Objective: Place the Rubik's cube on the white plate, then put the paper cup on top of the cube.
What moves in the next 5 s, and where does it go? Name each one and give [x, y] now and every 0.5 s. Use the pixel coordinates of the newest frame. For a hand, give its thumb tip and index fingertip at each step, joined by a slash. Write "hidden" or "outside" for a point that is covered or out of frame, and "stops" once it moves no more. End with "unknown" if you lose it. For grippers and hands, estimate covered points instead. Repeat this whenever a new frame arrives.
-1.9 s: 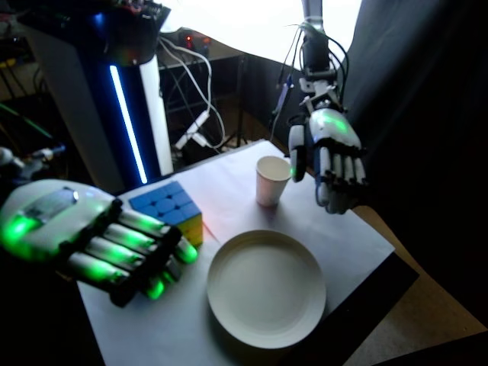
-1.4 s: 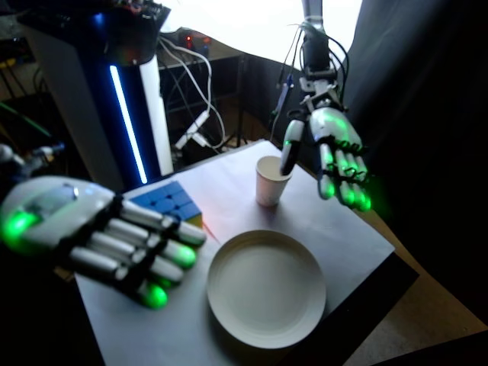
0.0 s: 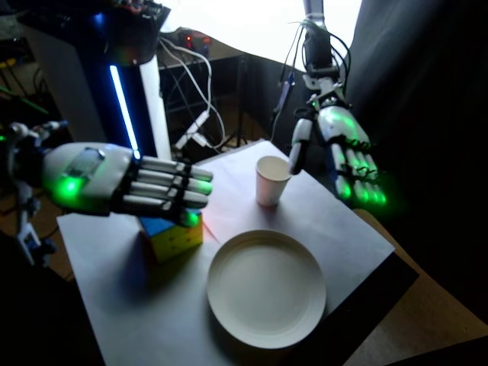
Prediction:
Rubik's cube: [168, 221] [168, 221] [168, 221] [168, 221] [168, 221] [170, 222] [171, 222] [173, 222] [170, 218] [186, 217] [222, 231]
left robot hand: [146, 190]/[212, 176] [145, 191]/[211, 178] [145, 203]/[206, 197] [157, 207]/[219, 210] [159, 206]/[221, 210] [159, 205]/[216, 215] [159, 204]/[218, 214] [163, 203]/[219, 214] [159, 197]/[216, 207] [175, 192]/[233, 199] [212, 203]/[270, 210]

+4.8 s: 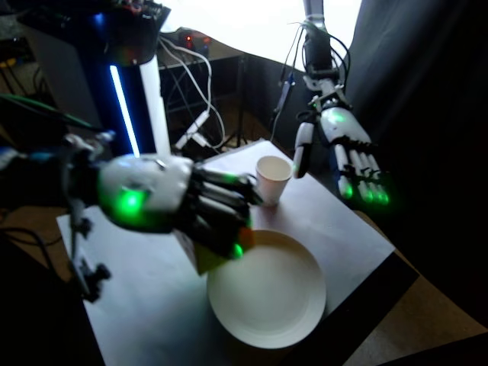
Rubik's cube: [213, 225] [242, 244] [264, 264] [268, 273] [269, 278] [270, 281] stops
left robot hand: [203, 197]/[261, 203] [235, 217]/[290, 225] [258, 236]/[314, 247] [260, 239]/[321, 254] [239, 229]/[301, 243] [201, 210]/[265, 221] [171, 201]/[232, 211] [153, 208]/[203, 218] [135, 214]/[175, 224] [140, 202]/[180, 223] [147, 192]/[188, 220]
right robot hand: [298, 177]/[348, 198] [298, 175]/[348, 196] [299, 174]/[349, 195] [301, 176]/[350, 196] [302, 174]/[350, 192] [302, 170]/[349, 187] [295, 162]/[339, 177] [278, 147]/[316, 162] [261, 133]/[292, 147] [249, 132]/[272, 150] [245, 144]/[258, 168]

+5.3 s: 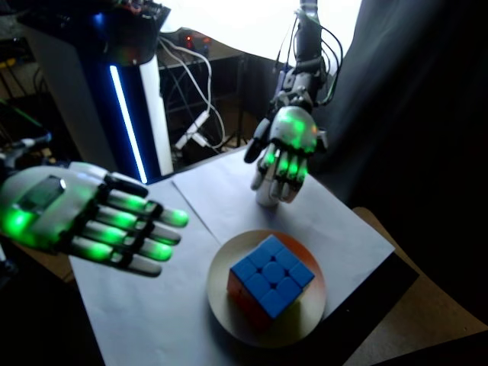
white paper cup: [272, 181] [272, 181] [271, 179] [275, 176] [289, 176] [302, 180] [306, 197] [300, 223] [293, 240] stops
left robot hand: [148, 192]/[188, 219] [147, 195]/[188, 223] [147, 196]/[187, 222] [147, 198]/[188, 223] [149, 199]/[191, 223] [151, 200]/[193, 223] [153, 202]/[196, 224] stops
right robot hand: [249, 161]/[254, 189] [257, 166]/[259, 189] [257, 166]/[263, 177] [261, 162]/[266, 170] [272, 159]/[276, 163] [279, 165]/[288, 167] [280, 185]/[299, 194] [275, 209]/[298, 227] [265, 227]/[287, 261] [257, 237]/[282, 293] [250, 226]/[282, 284]

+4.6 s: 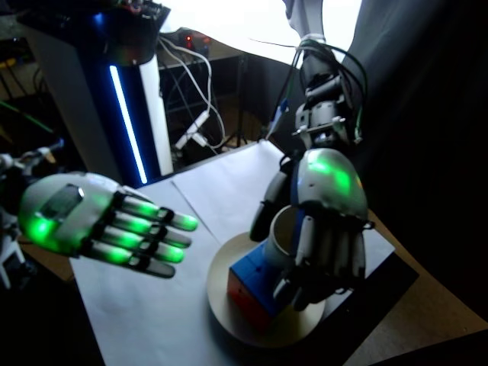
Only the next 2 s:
left robot hand: [155, 204]/[197, 224] [154, 204]/[197, 225] [153, 205]/[196, 226] [151, 206]/[195, 227] [142, 191]/[188, 215]
right robot hand: [255, 239]/[281, 299] [249, 223]/[283, 281] [243, 208]/[285, 263] [236, 178]/[282, 222] [259, 111]/[302, 136]

